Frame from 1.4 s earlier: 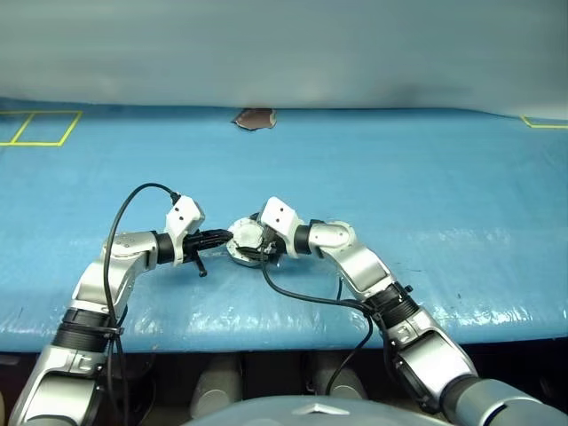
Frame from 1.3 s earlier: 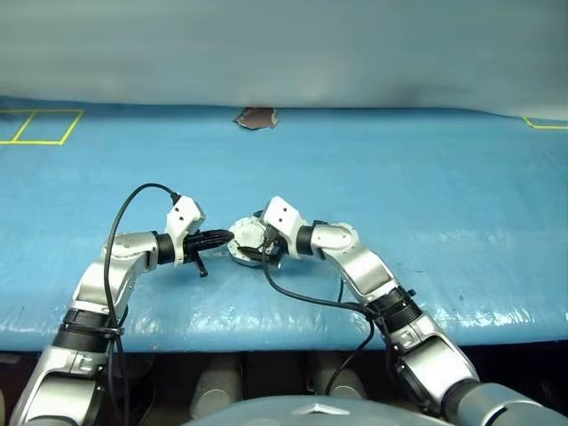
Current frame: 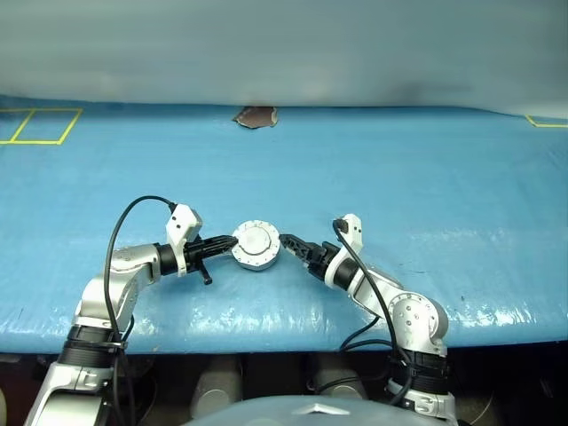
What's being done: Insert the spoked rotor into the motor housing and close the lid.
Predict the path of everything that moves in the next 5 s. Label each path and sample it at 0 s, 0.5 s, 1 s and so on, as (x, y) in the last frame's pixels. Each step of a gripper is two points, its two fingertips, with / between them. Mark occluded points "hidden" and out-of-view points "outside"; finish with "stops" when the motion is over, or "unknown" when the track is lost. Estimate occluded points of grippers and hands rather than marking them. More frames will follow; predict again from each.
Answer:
round silver motor housing with lid: (256, 245) (255, 245) (252, 243) (259, 237) (272, 209) (264, 186) (240, 193) (220, 191) (200, 188) (161, 189) (146, 195)
left gripper: (239, 240)/(234, 244) (238, 240)/(234, 244) (234, 239)/(231, 243) (234, 235)/(231, 239) (232, 216)/(229, 222) (234, 192)/(232, 203) (236, 183)/(234, 197) (221, 177)/(219, 193) (207, 172)/(205, 188) (163, 171)/(165, 184) (91, 163)/(103, 201)
right gripper: (279, 235)/(280, 240) (273, 241)/(277, 247) (267, 241)/(271, 248) (275, 235)/(279, 242) (290, 208)/(292, 218) (284, 186)/(286, 199) (275, 188)/(278, 200) (293, 177)/(295, 188) (311, 166)/(311, 177) (312, 163)/(312, 174) (304, 171)/(304, 180)

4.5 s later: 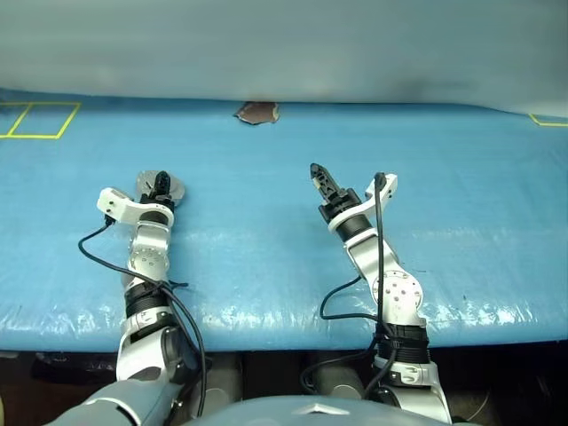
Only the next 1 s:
round silver motor housing with lid: (161, 189) (146, 195) (145, 198)
left gripper: (163, 171)/(165, 184) (91, 163)/(103, 201) (238, 179)/(263, 205)
right gripper: (312, 163)/(312, 174) (304, 171)/(304, 180) (311, 208)/(332, 193)

